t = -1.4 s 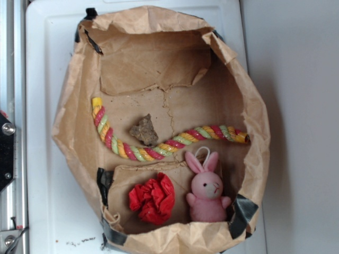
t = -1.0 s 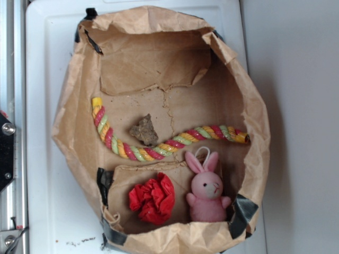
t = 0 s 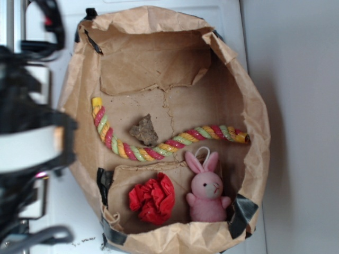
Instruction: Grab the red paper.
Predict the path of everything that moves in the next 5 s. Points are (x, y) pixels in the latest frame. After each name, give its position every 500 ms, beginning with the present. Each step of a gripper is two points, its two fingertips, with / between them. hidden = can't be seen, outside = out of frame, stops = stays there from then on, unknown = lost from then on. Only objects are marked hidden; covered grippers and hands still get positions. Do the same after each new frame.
black robot gripper: outside outside (164, 87)/(169, 153) (165, 103)/(167, 166) (167, 130)/(162, 188) (164, 123)/(156, 179) (161, 116)/(151, 171) (161, 112)/(149, 165) (174, 126)/(160, 175) (178, 150)/(164, 197) (170, 162)/(158, 208)

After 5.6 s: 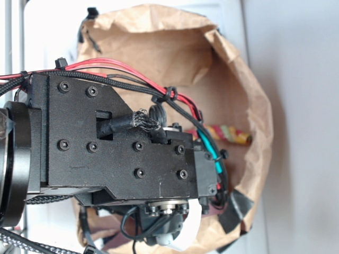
crumpled red paper: hidden hidden hidden hidden hidden (153, 199) (153, 199) hidden (167, 203) hidden hidden
black robot gripper: (160, 172)/(148, 217) (158, 174)/(147, 219) (156, 177)/(145, 221) (157, 178)/(146, 221) (160, 176)/(149, 219) (168, 174)/(158, 214) (168, 175)/(157, 214) (163, 184)/(154, 213) (162, 189)/(154, 213) (168, 189)/(160, 212) (174, 189)/(166, 211)

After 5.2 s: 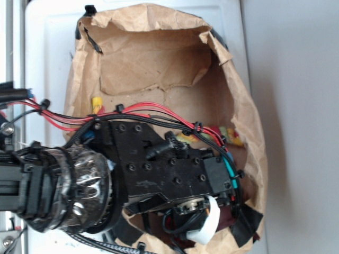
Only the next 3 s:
crumpled red paper: hidden hidden (143, 187) (146, 170) (147, 155) (113, 151) (72, 152)
black robot gripper: (176, 188)/(168, 211) (154, 184)/(146, 206) (141, 170)/(134, 193) (141, 153)/(134, 176) (140, 138)/(133, 163) (96, 133)/(89, 165) (49, 133)/(41, 169)

